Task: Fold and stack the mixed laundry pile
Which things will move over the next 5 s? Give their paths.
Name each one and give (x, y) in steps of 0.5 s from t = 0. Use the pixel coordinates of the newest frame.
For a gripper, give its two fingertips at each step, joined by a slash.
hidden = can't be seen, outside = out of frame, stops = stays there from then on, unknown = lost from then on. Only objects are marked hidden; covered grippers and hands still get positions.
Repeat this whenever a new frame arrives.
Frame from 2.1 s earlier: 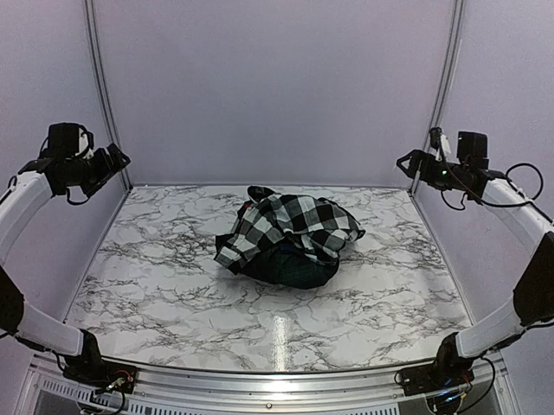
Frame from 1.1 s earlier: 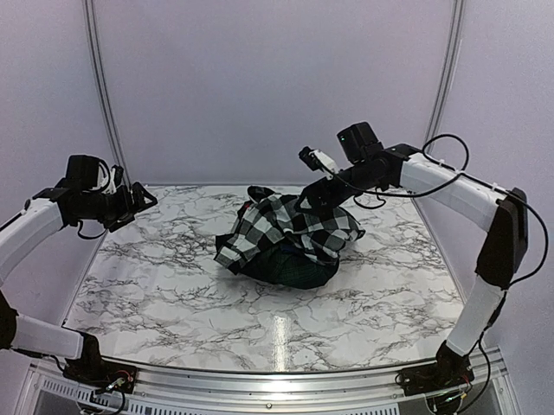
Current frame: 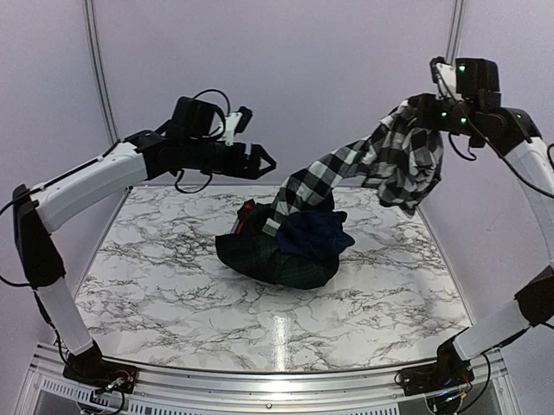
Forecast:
black and white plaid shirt: (381, 163) (426, 198) (404, 241) (391, 245) (383, 242) (382, 242) (380, 242) (360, 206) (329, 173) (317, 271) (316, 271)
pink laundry basket: (282, 253) (282, 253) (264, 250) (224, 240) (216, 233) (200, 229) (156, 217) (145, 214) stops
dark green garment: (279, 259) (279, 259) (261, 253) (214, 237) (192, 225) (177, 221) (137, 212) (127, 210) stops
navy blue garment: (313, 230) (313, 233) hidden (243, 214) (230, 206) (214, 201) (168, 188) (157, 185) stops
robot's left gripper: (248, 164)/(276, 166) (342, 245)/(367, 260) (335, 247)/(366, 258) (241, 217)/(274, 225) (279, 177)/(313, 187) (266, 224)/(295, 229) (198, 196)/(224, 192) (210, 164)/(239, 161) (183, 143)/(213, 138) (235, 249)/(261, 269) (231, 288)/(251, 307)
robot's right gripper: (419, 110)/(419, 110) (455, 156)/(456, 156) (429, 199)/(430, 199) (412, 209)/(412, 209) (410, 208)/(410, 208) (409, 209)/(409, 209) (401, 208)/(401, 208) (370, 105)/(371, 105) (369, 117)/(390, 127) (370, 239)/(392, 242) (359, 288)/(380, 287)

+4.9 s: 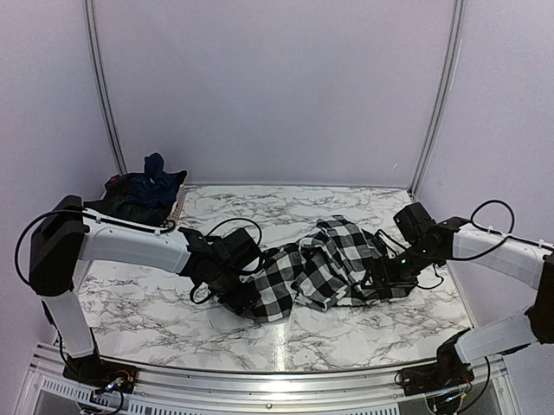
black and white plaid shirt: (317, 271) (311, 265) (304, 231) (286, 211) (265, 211) (260, 251) (260, 267) (260, 277) (276, 256) (293, 194) (281, 158)
robot's left gripper: (232, 286)/(253, 306) (238, 287)/(239, 288) (216, 177)/(216, 177) (167, 105)/(167, 105) (131, 34)/(131, 34) (203, 141)/(203, 141) (200, 165)/(200, 165) (199, 164)/(199, 164) (195, 149)/(195, 149) (163, 66)/(163, 66) outside
robot's right gripper: (361, 286)/(382, 285) (359, 290)/(368, 289) (384, 193)/(384, 193) (410, 149)/(410, 149) (419, 153)/(419, 153) (373, 206)/(395, 207) (325, 254)/(341, 248) (306, 277)/(320, 267) (334, 203)/(334, 203) (380, 104)/(380, 104) (406, 52)/(406, 52)

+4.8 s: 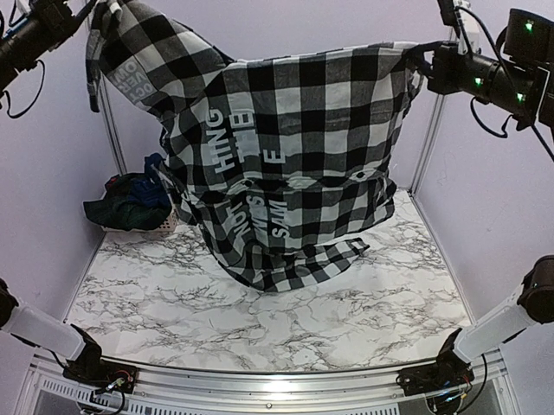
black and white plaid shirt: (273, 147) (298, 181) (310, 105) (273, 222) (266, 232) (259, 240) (259, 244) (275, 258) (281, 272) (281, 280) (284, 285)
robot's left gripper: outside (178, 52)/(178, 52) (164, 34)/(164, 34) (126, 204)/(143, 203) (151, 221)/(179, 223) (179, 240)/(205, 243) (178, 250)/(203, 253) (178, 264)/(197, 266) (184, 289)/(184, 289) (175, 277)/(196, 281) (221, 208)/(234, 208)
robot's right gripper: (407, 53)/(407, 53) (390, 96)/(390, 96) (398, 43)/(398, 43) (381, 209)/(402, 209) (354, 207)/(372, 211) (325, 223)/(341, 227) (327, 238)/(327, 238) (373, 281)/(373, 281) (390, 289)/(390, 289) (383, 270)/(402, 286) (360, 215)/(373, 219)

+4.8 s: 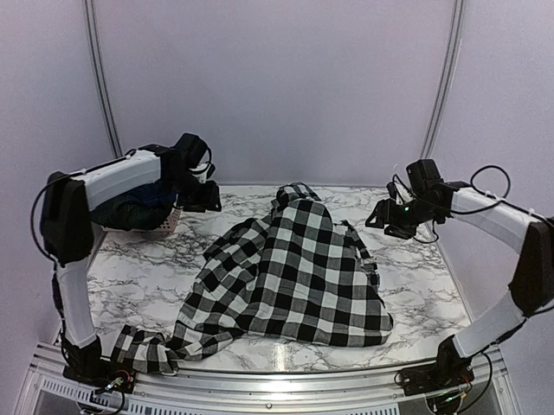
black and white plaid shirt: (284, 285) (285, 284) (285, 283) (286, 284) (283, 289) (279, 292) (279, 292) (279, 292) (281, 307) stops
robot's left gripper: (205, 211)/(220, 210) (228, 219)/(242, 219) (243, 231)/(250, 231) (208, 229)/(208, 229) (183, 263)/(183, 263) (192, 223)/(209, 225) (240, 222)/(259, 225) (267, 213)/(267, 213) (254, 264)/(255, 268) (197, 232)/(217, 249) (191, 262)/(210, 261)
robot's right gripper: (366, 223)/(384, 231) (343, 206)/(355, 209) (338, 227)/(340, 227) (385, 205)/(385, 205) (386, 235)/(386, 235) (375, 243)/(375, 243) (375, 241)/(375, 241) (375, 244)/(375, 244) (375, 258)/(375, 258) (375, 253)/(375, 253) (375, 253)/(375, 253)

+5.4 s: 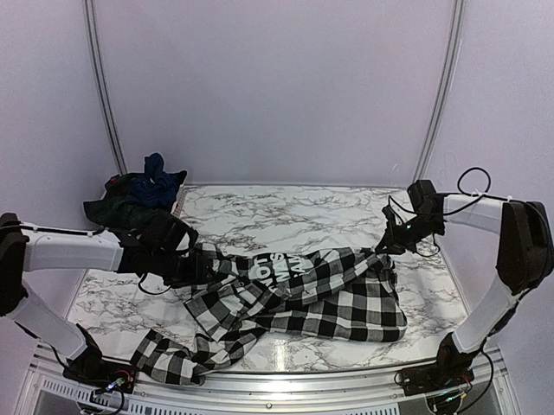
black and white plaid shirt: (282, 304) (282, 287) (277, 276) (268, 274) (268, 272) (266, 269) (266, 259) (268, 258) stops
robot's left gripper: (198, 280)/(215, 277) (191, 225)/(191, 225) (187, 192)/(187, 192) (179, 186)/(203, 176) (211, 245)/(233, 242) (245, 211)/(246, 211) (239, 143)/(243, 140) (208, 177)/(232, 167) (163, 272)/(192, 264) (131, 325)/(164, 316) (141, 337)/(162, 332)
robot's right gripper: (376, 251)/(376, 251) (403, 232)/(403, 232) (412, 203)/(412, 203) (375, 179)/(396, 187) (346, 257)/(365, 262) (333, 292)/(351, 296) (341, 286)/(360, 292) (349, 246)/(369, 250) (348, 288)/(366, 289) (331, 280)/(348, 280) (331, 280)/(348, 280)

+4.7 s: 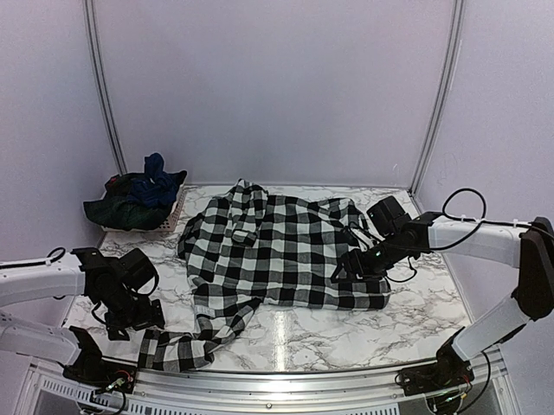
black and white plaid shirt: (268, 259) (272, 256) (277, 253) (281, 251) (281, 251) (281, 251) (282, 250) (286, 243) stops
robot's left gripper: (130, 337)/(163, 327) (162, 318)/(162, 318) (224, 217)/(224, 217) (262, 208)/(262, 208) (268, 206)/(268, 206) (263, 198)/(263, 198) (259, 182)/(263, 191) (169, 220)/(194, 227) (223, 200)/(242, 212) (255, 195)/(259, 198) (242, 184)/(242, 184)
robot's right gripper: (331, 281)/(348, 280) (331, 277)/(347, 276) (320, 244)/(337, 243) (287, 223)/(293, 210) (250, 237)/(254, 221) (251, 249)/(254, 227) (242, 231)/(242, 231) (272, 201)/(272, 201) (264, 192)/(264, 192) (259, 186)/(259, 185) (317, 238)/(332, 235)

